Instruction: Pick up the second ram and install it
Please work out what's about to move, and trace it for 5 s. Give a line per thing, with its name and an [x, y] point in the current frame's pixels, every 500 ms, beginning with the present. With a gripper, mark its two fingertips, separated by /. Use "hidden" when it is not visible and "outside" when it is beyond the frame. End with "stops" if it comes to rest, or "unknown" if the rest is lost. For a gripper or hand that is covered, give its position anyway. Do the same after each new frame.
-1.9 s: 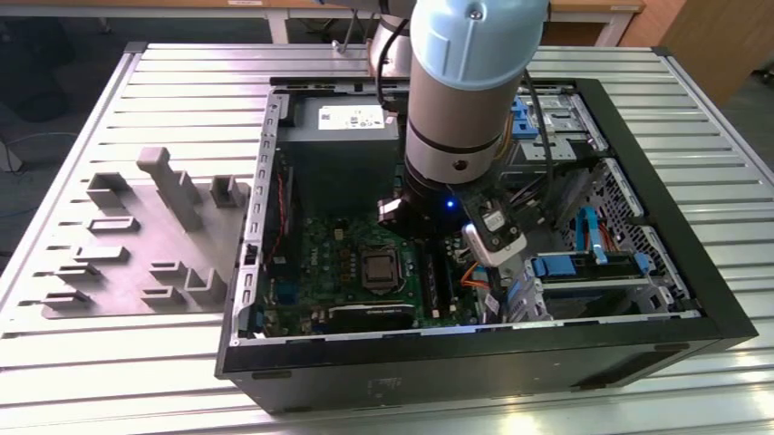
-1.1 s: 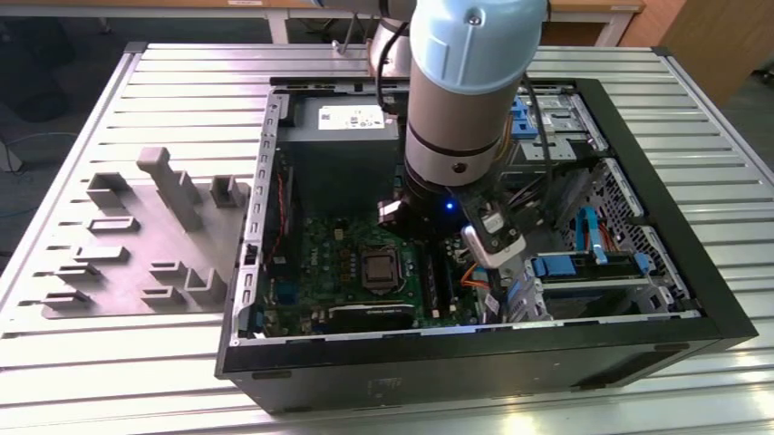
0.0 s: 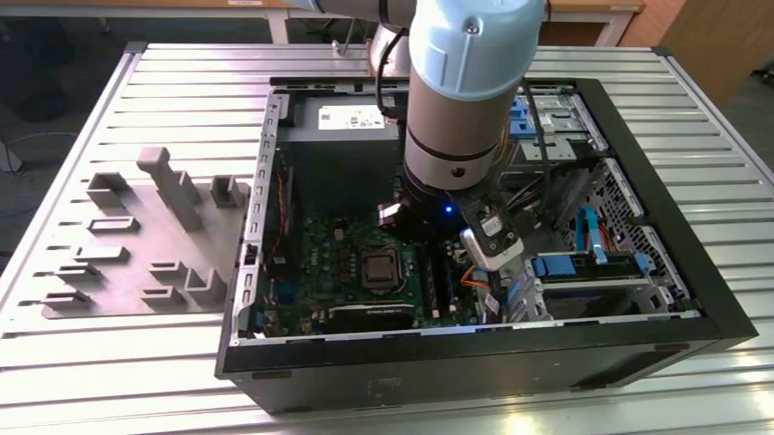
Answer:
gripper: [429, 252]/[427, 252] [428, 253]/[427, 253] [428, 253]/[427, 253] [429, 253]/[427, 253] [431, 253]/[424, 254] [432, 250]/[425, 250] [433, 245]/[426, 246] [435, 239]/[427, 240] stops

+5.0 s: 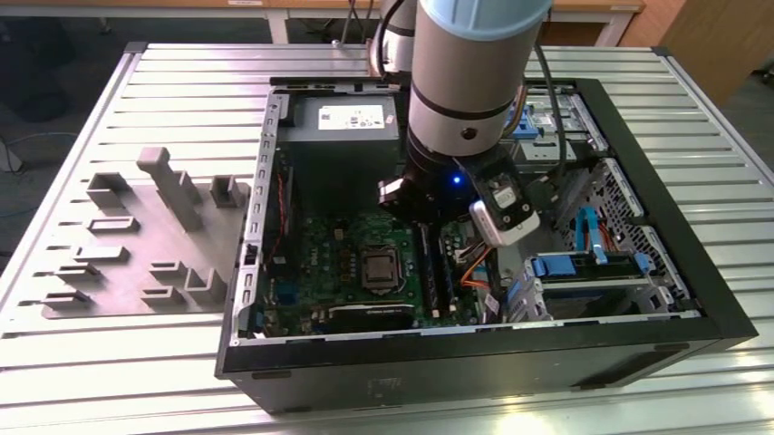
gripper: [432, 236]/[432, 236] [432, 235]/[432, 235] [433, 234]/[432, 235] [433, 234]/[432, 234] [433, 234]/[432, 234] [432, 230]/[431, 230] [431, 228]/[431, 229] [430, 226]/[430, 226] stops

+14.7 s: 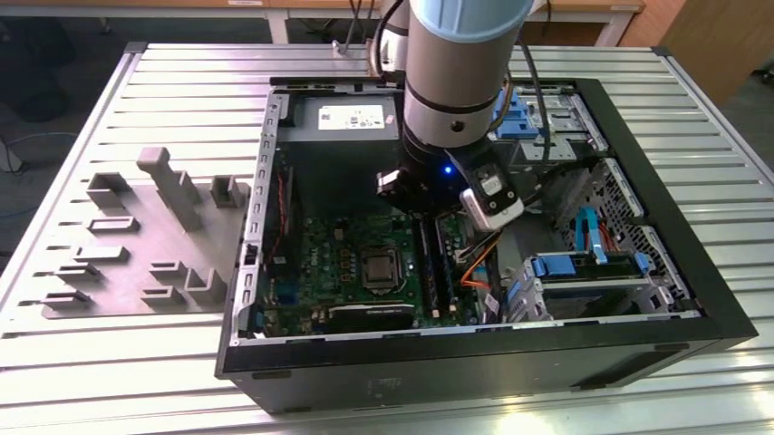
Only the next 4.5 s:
gripper: [428, 225]/[427, 225] [429, 235]/[429, 235] [431, 245]/[431, 245] [433, 254]/[432, 254] [434, 263]/[433, 264] [434, 268]/[434, 268] stops

